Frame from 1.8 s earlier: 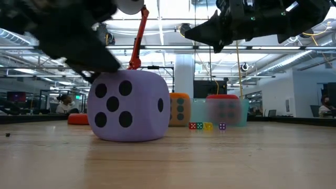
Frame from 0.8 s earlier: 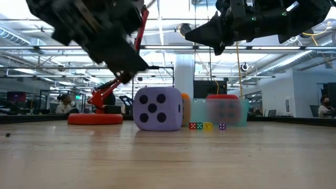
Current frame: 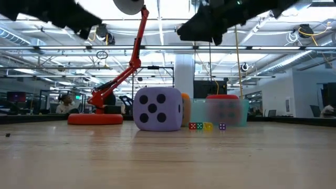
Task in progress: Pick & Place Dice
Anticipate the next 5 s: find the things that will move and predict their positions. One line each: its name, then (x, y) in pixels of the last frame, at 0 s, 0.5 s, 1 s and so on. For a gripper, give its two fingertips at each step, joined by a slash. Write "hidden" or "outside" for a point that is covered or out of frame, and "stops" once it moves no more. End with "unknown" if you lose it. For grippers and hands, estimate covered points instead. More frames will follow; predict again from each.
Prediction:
large purple die: (158, 109) (158, 109) (158, 109) (158, 109) (160, 109) (158, 109) (140, 94) (138, 71) (161, 22) (182, 54) (197, 82)
robot's left gripper: (100, 22)/(100, 22) (92, 32)/(92, 32) (91, 35)/(91, 35) (91, 36)/(91, 35) (91, 36)/(91, 35) (91, 35)/(91, 35) (90, 38)/(90, 38) (91, 41)/(91, 41) (91, 41)/(91, 41) (94, 40)/(94, 40) (95, 40)/(95, 40)
robot's right gripper: (177, 32)/(180, 37) (163, 33)/(169, 44) (148, 72)/(159, 80) (152, 76)/(166, 81) (153, 105)/(168, 103) (151, 109)/(164, 108) (135, 91)/(146, 97) (133, 63)/(141, 75) (159, 15)/(165, 28) (183, 54)/(194, 55) (196, 81)/(197, 77)

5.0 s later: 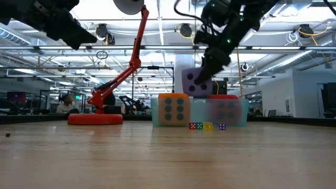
large purple die: (197, 82) (198, 84) (200, 87) (206, 76) (196, 84) (194, 82) (200, 81) (203, 81) (206, 83) stops
translucent teal bin: (200, 112) (201, 112) (204, 112) (204, 112) (200, 112) (198, 112) (200, 112) (206, 112) stops
large orange die: (174, 110) (171, 109) (171, 109) (171, 109) (167, 109) (166, 109) (167, 109) (173, 109) stops
large red die: (223, 110) (228, 110) (233, 110) (233, 110) (230, 110) (228, 109) (230, 110) (237, 110) stops
robot's left gripper: (95, 40)/(95, 40) (91, 43)/(91, 43) (93, 39)/(93, 38) (111, 45)/(111, 45) (111, 46)/(111, 46) (110, 47)/(110, 47) (110, 47)/(110, 47) (110, 47)/(110, 47) (110, 46)/(109, 46) (137, 42)/(137, 42) (149, 37)/(149, 37)
robot's right gripper: (196, 81)/(197, 77) (196, 87)/(197, 86) (199, 88)/(199, 86) (203, 68)/(202, 68) (200, 94)/(199, 93) (201, 84)/(202, 86) (207, 78)/(207, 81) (216, 83)/(214, 85) (212, 79)/(212, 81) (212, 77)/(212, 79) (208, 72)/(208, 74)

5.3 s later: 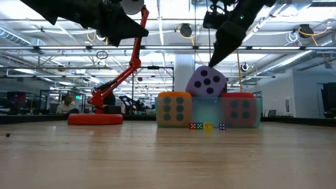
robot's left gripper: (147, 33)/(147, 33) (115, 14)/(115, 13) outside (79, 24)/(79, 24) (79, 34)/(79, 34) (83, 50)/(83, 49) (83, 48)/(82, 48) (83, 48)/(82, 48) stops
robot's right gripper: (208, 65)/(209, 66) (200, 18)/(205, 25) (230, 4)/(230, 9) (241, 21)/(241, 21) (244, 41)/(244, 41) (245, 51)/(245, 51) (236, 70)/(236, 70) (225, 107)/(224, 104) (220, 119)/(222, 114) (217, 122)/(220, 119) (221, 129)/(224, 125)

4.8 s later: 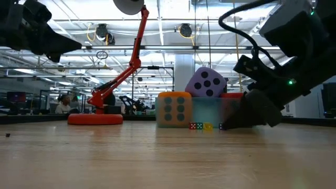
robot's right gripper: (221, 127)/(225, 123) (218, 131)/(221, 127) (217, 130)/(219, 128) (218, 122)/(219, 121) (220, 77)/(220, 78) (219, 17)/(220, 20) (226, 35)/(228, 37) (219, 75)/(221, 76) (219, 91)/(221, 92) (219, 92)/(226, 95) (220, 91)/(225, 92)

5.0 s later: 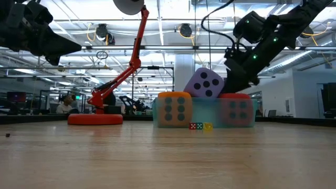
robot's left gripper: (81, 49)/(80, 48) (81, 48)/(80, 48) (81, 49)/(80, 48) (97, 37)/(97, 37) (148, 24)/(148, 24) (188, 42)/(188, 42) (204, 47)/(204, 47) (203, 56)/(203, 56) outside (106, 19)/(106, 19) (95, 48)/(95, 48)
robot's right gripper: (220, 91)/(225, 92) (215, 82)/(217, 83) (215, 82)/(221, 85) (210, 70)/(212, 68) (205, 59)/(206, 55) (203, 54)/(204, 49) (203, 57)/(204, 51) (202, 54)/(203, 48) (212, 36)/(215, 39) (222, 37)/(222, 38) (228, 51)/(228, 52)

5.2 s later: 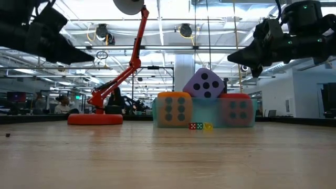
small yellow die: (208, 126) (208, 126) (208, 126) (208, 126) (208, 126) (208, 126) (206, 126) (197, 126) (197, 127) (196, 127) hidden
small red die: (192, 126) (192, 126) (192, 126) (192, 126) (192, 126) (192, 126) (192, 126) (192, 126) (190, 126) (188, 126) (184, 126)
robot's left gripper: (94, 58)/(94, 58) (94, 66)/(94, 66) stops
robot's right gripper: (228, 55)/(228, 55) (228, 55)/(228, 55) (227, 33)/(227, 33) (241, 47)/(241, 47) (223, 62)/(223, 62) (221, 103)/(225, 103) (197, 124)/(208, 121) (205, 131)/(217, 127) (195, 128)/(206, 122) (190, 126)/(200, 121) (189, 129)/(196, 125)

